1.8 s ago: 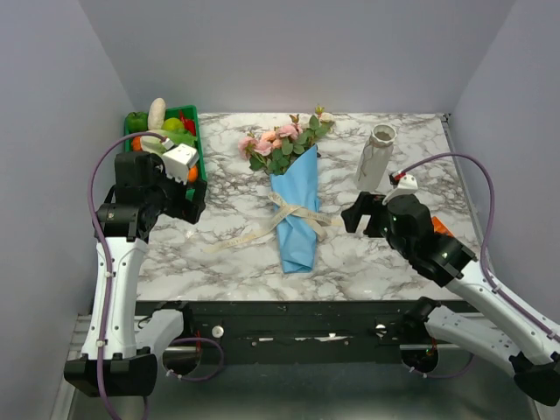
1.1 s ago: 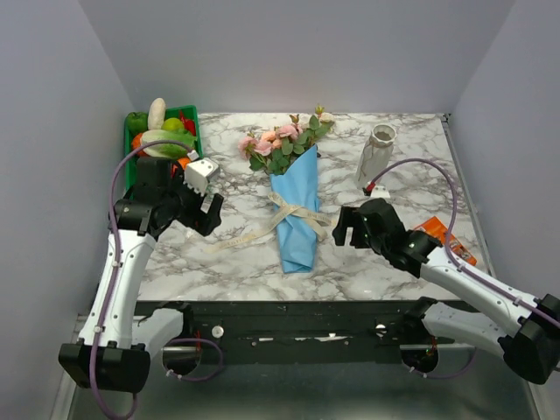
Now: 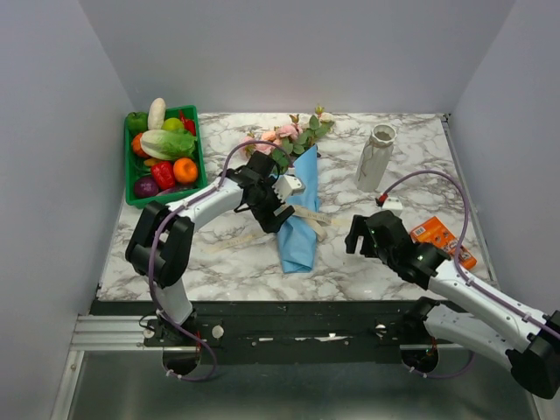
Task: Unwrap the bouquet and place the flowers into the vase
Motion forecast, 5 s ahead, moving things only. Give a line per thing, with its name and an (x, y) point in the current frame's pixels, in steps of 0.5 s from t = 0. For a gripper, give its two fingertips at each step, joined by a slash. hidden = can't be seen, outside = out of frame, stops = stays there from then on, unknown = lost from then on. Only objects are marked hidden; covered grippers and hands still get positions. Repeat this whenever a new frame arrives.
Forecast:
cream ribbon: (283, 219) (283, 219) (283, 217) (282, 216) (282, 214) (281, 214) (280, 214) (280, 215) (279, 215) (277, 214) (276, 209)
robot's left gripper: (267, 211)/(278, 231) (271, 221)/(274, 227) (270, 220)/(270, 220) (272, 202)/(272, 202) (270, 204)/(270, 204) (269, 208)/(269, 208) (268, 210)/(268, 210) (265, 214)/(265, 214) (264, 214)/(264, 214) (264, 214)/(264, 214) (251, 209)/(251, 209)
robot's right gripper: (347, 239)/(373, 240) (346, 231)/(372, 234) (339, 229)/(365, 228) (325, 224)/(349, 219) (315, 217)/(335, 212) (321, 217)/(321, 217) (304, 220)/(323, 219) (307, 211)/(320, 215) (305, 205)/(309, 208) (309, 204)/(309, 204) (326, 197)/(326, 197)

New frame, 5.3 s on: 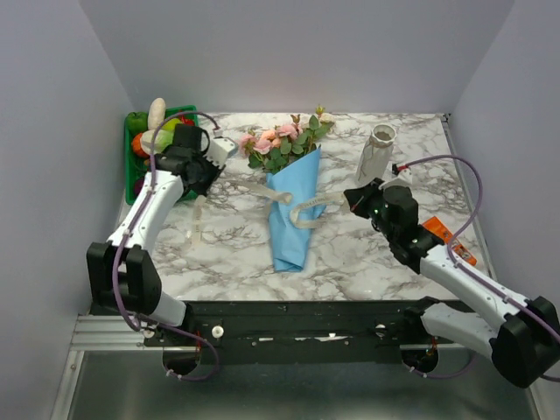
cream ribbon: (270, 202) (277, 225) stops
robot's left gripper: (210, 188)/(210, 188) (146, 190)/(173, 203) (240, 181)/(253, 201) (263, 174)/(271, 187) (270, 175)/(275, 183) (276, 181)/(278, 185) (281, 173)/(281, 173) (287, 162)/(295, 175) (258, 164)/(268, 175) (265, 178)/(268, 189) (265, 194)/(265, 195)
robot's right gripper: (348, 191)/(348, 191) (395, 193)/(416, 209) (384, 188)/(410, 198) (373, 198)/(399, 200) (367, 199)/(389, 199) (367, 199)/(387, 198) (368, 199)/(388, 199) (367, 202)/(387, 201) (366, 202)/(387, 202) (364, 203)/(383, 202) (365, 202)/(377, 203)

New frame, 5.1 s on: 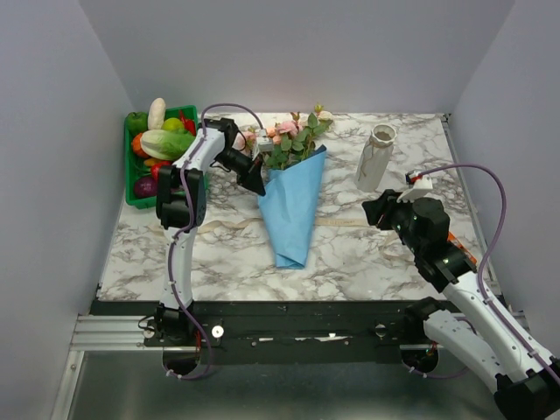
blue wrapping paper: (291, 204) (290, 206) (295, 207) (304, 210) (311, 215) (318, 219) (325, 220) (325, 220) (324, 220) (315, 220) (303, 219)
robot's left gripper: (265, 194)/(265, 194) (272, 179)/(272, 179) (294, 183)/(299, 192) (322, 177)/(334, 194) (316, 192)/(328, 208) (347, 184)/(354, 201) (301, 173)/(314, 188) (225, 153)/(248, 169) (222, 164)/(246, 180) (208, 162)/(236, 174) (153, 142)/(191, 148)
robot's right gripper: (365, 202)/(377, 202) (366, 200)/(375, 200) (368, 198)/(380, 198) (374, 196)/(391, 198) (376, 193)/(393, 196) (384, 192)/(400, 197) (355, 193)/(371, 199) (330, 221)/(341, 225) (302, 207)/(303, 207) (237, 213)/(240, 211) (181, 216)/(198, 205)

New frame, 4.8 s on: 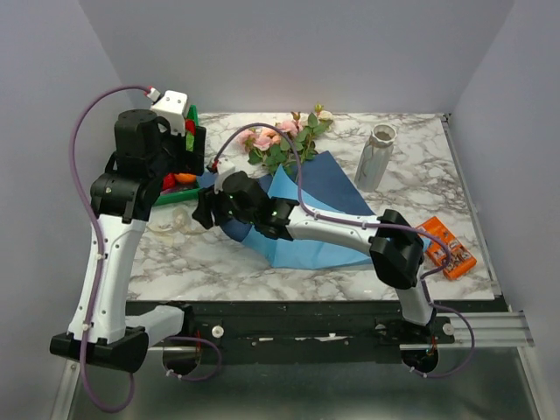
blue wrapping paper: (308, 219) (296, 220) (296, 220) (296, 220) (296, 220) (296, 220) (297, 221) (299, 225) (301, 233) (297, 255) (296, 265)
robot's left gripper: (165, 145)/(202, 152) (151, 138)/(190, 144) (233, 192)/(250, 201) (246, 200)/(256, 211) (243, 196)/(255, 208) (255, 217)/(259, 223) (264, 229)/(266, 233) (264, 232)/(264, 232) (256, 261)/(244, 291) (267, 225)/(261, 262) (266, 205)/(277, 224)
robot's right gripper: (193, 217)/(208, 208) (211, 212)/(231, 199) (303, 191)/(325, 182) (318, 193)/(338, 185) (321, 194)/(341, 187) (324, 193)/(341, 187) (321, 194)/(339, 189) (327, 197)/(344, 191) (310, 205)/(324, 200) (293, 280)/(305, 270) (306, 210)/(327, 207)

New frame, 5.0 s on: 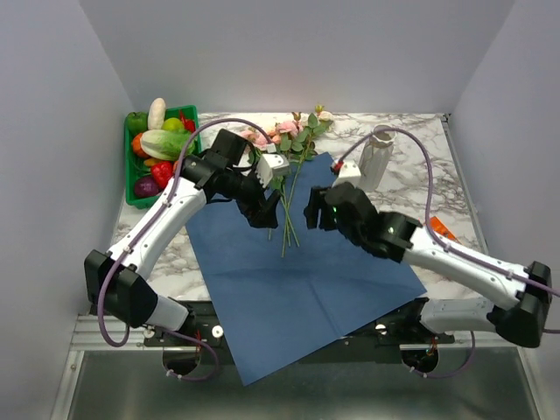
pink rose stem with tall bud: (283, 168) (283, 168) (283, 168) (282, 169) (282, 167) (281, 145) (285, 186) (286, 186) (287, 186) (285, 180) (285, 135)
peach rose stem: (279, 174) (279, 174) (279, 174) (279, 174) (280, 176) (283, 175) (292, 200) stops
pink rose stem: (270, 176) (270, 176) (270, 176) (270, 176) (272, 179) (271, 185) (275, 206) stops
robot's left gripper: (266, 205)/(277, 224) (228, 185)/(247, 201) (225, 190)/(244, 205) (225, 194)/(243, 209) (223, 194)/(242, 210) (225, 195)/(244, 209) (225, 197)/(245, 211) (224, 198)/(244, 214) (223, 201)/(242, 217) stops
robot's right gripper: (306, 210)/(327, 207) (274, 175)/(289, 173) (281, 164)/(291, 164) (276, 167)/(285, 167) (282, 170)/(283, 170) (279, 152)/(281, 152) (273, 160)/(275, 159) (278, 187)/(286, 185) (280, 197)/(287, 196) (284, 199)/(284, 199) (277, 165)/(277, 165)

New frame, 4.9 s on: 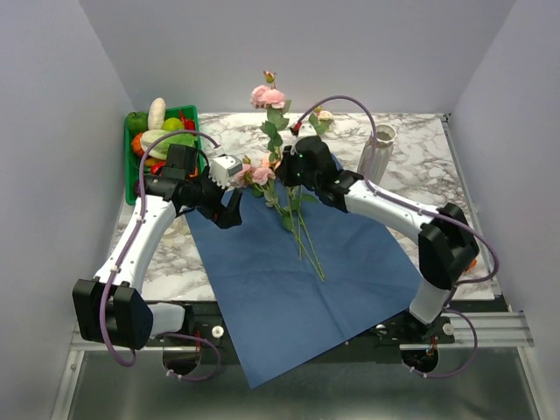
pink rose stem with tall bud: (280, 147) (335, 67) (407, 48) (415, 48) (411, 66) (400, 92) (396, 102) stops
peach rose stem: (293, 200) (293, 200) (293, 200) (293, 200) (293, 200) (293, 200) (293, 200) (293, 200) (295, 199) (297, 187) (301, 158)
robot's right gripper: (277, 171)/(278, 171) (335, 86)/(335, 86) (402, 58)/(403, 59) (413, 67)/(413, 67) (388, 92)/(404, 94) (366, 123)/(396, 122) (300, 181)/(315, 177) (296, 204)/(308, 201) (296, 211)/(305, 209) (301, 211)/(301, 211) (305, 174)/(305, 174)

